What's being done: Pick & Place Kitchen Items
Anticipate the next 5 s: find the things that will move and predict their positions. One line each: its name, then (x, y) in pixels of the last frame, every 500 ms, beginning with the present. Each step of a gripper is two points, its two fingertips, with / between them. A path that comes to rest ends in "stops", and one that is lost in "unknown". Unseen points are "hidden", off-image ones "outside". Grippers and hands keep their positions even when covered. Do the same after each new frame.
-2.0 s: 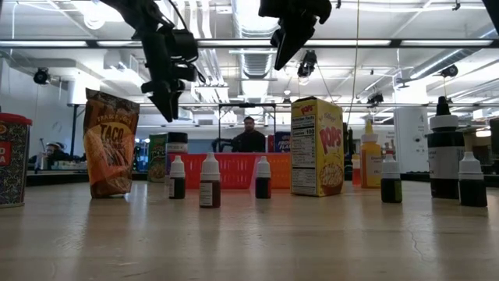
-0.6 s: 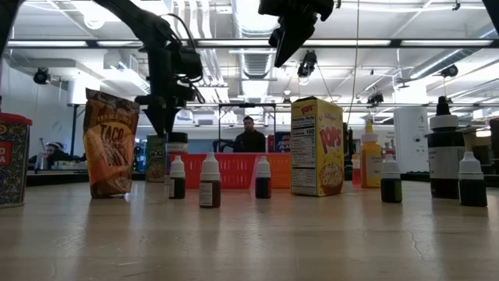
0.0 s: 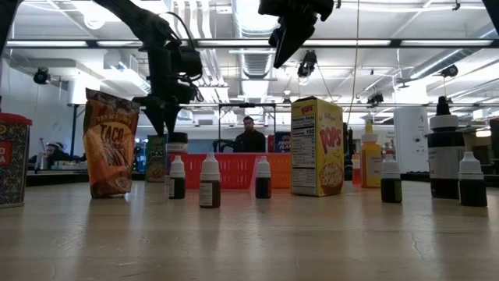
green cereal box: (159, 158) (157, 158) (154, 158) (154, 155) (159, 136) (195, 91) (218, 107) (236, 137) (241, 144) (246, 152) (250, 156)
robot's left gripper: (170, 133)/(160, 136) (167, 143)/(157, 145) (159, 155)/(150, 157) (161, 155)/(155, 157) (164, 133)/(160, 134) (198, 90)/(197, 91) (219, 107)/(219, 108) (235, 134)/(236, 135) (243, 144)/(244, 145) (246, 152)/(246, 154) (247, 151)/(247, 154)
robot's right gripper: (280, 64)/(277, 67) (280, 64)/(277, 68) (280, 64)/(277, 68) (279, 65)/(278, 67) (285, 67)/(283, 69) (298, 60)/(297, 63) (306, 59)/(306, 60) (308, 61)/(307, 62) (308, 60)/(308, 63) (311, 67)/(311, 69) (314, 72)/(313, 74)

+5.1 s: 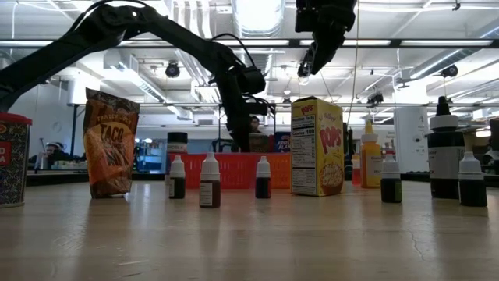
green cereal box: (251, 157) (242, 153) (231, 159) stops
robot's left gripper: (247, 150)/(247, 154) (235, 128)/(235, 132) (224, 118)/(225, 121) (177, 65)/(177, 65) (142, 69)/(134, 71) (126, 100)/(110, 101) (122, 114)/(104, 113) (116, 127)/(96, 125) (118, 130)/(99, 129) (118, 128)/(100, 127) (122, 131)/(104, 131)

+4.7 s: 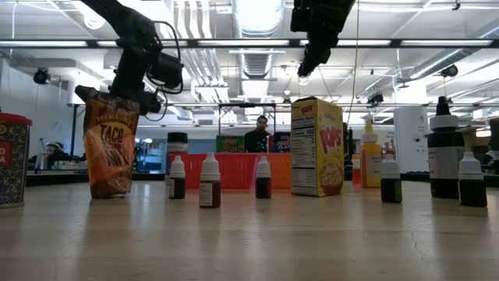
purple Raisin Bran cereal box: hidden hidden hidden hidden hidden hidden (124, 145) (149, 120) (188, 99) (209, 110) (217, 136)
robot's left gripper: (120, 130)/(101, 129) (122, 131)/(104, 131) (123, 131)/(105, 131) (120, 135)/(102, 135) (120, 147)/(102, 147) (116, 148)/(101, 148) (115, 146)/(104, 146) (147, 112)/(142, 114) (182, 92)/(180, 92) (205, 105)/(203, 107) (211, 130)/(209, 132)
robot's right gripper: (305, 71)/(304, 74) (305, 70)/(305, 75) (306, 71)/(305, 74) (306, 72)/(305, 74) (306, 71)/(305, 75) (306, 71)/(305, 75) (309, 72)/(308, 75) (308, 72)/(308, 75) (311, 71)/(312, 74) (313, 74)/(316, 77) (313, 74)/(316, 78)

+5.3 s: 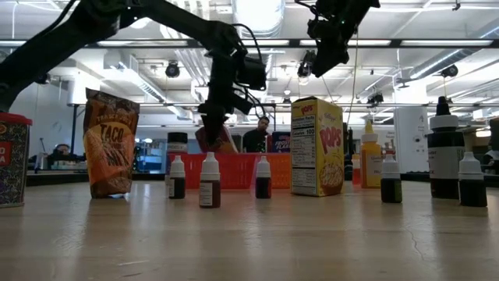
robot's left gripper: (212, 142)/(209, 144) (214, 146)/(212, 149) (216, 145)/(212, 148) (220, 135)/(216, 139) (216, 140)/(212, 143) (216, 140)/(212, 144) (217, 140)/(212, 144) (216, 133)/(210, 137) (209, 102)/(208, 106) (199, 84)/(200, 82) (172, 98)/(172, 98)
robot's right gripper: (313, 74)/(316, 78) (314, 76)/(316, 79) (314, 76)/(316, 79) (314, 76)/(318, 80) (316, 77)/(318, 80) (316, 77)/(319, 80) (316, 77)/(319, 80) (316, 77)/(319, 80) (310, 69)/(311, 74) (304, 47)/(300, 50) (310, 38)/(298, 45)

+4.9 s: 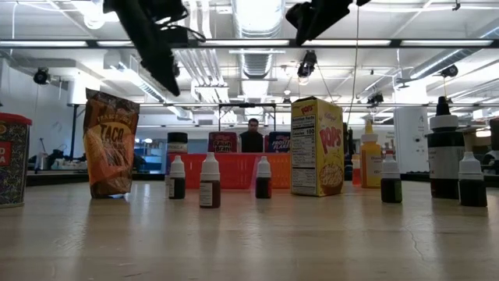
yellow Corn Pops cereal box: (317, 147) (317, 147) (317, 147) (317, 147) (317, 147) (317, 147) (319, 147) (318, 148) (288, 101) (271, 95) (261, 116)
robot's left gripper: (177, 96)/(177, 95) (167, 100)/(167, 100) stops
robot's right gripper: (309, 40)/(299, 45) (315, 38)/(296, 49) (322, 65)/(301, 76) (330, 77)/(304, 91) (329, 102)/(302, 113) (334, 126)/(310, 133) (341, 147)/(315, 151) (334, 147)/(317, 150) (307, 100)/(295, 103) (263, 77)/(261, 79) (259, 116)/(259, 117)

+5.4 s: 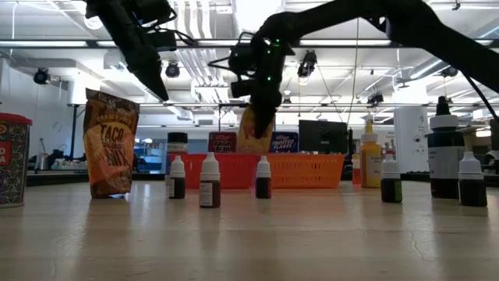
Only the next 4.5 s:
yellow Corn Pops cereal box: (254, 133) (253, 148) (252, 157) stops
robot's right gripper: (259, 138)/(258, 139) (257, 150)/(257, 149) (257, 152)/(257, 152) (257, 143)/(257, 144) (257, 115)/(257, 118) (275, 83)/(275, 89) (286, 55)/(288, 61) (330, 77)/(332, 79) (361, 90)/(363, 92) (364, 102)/(367, 106)

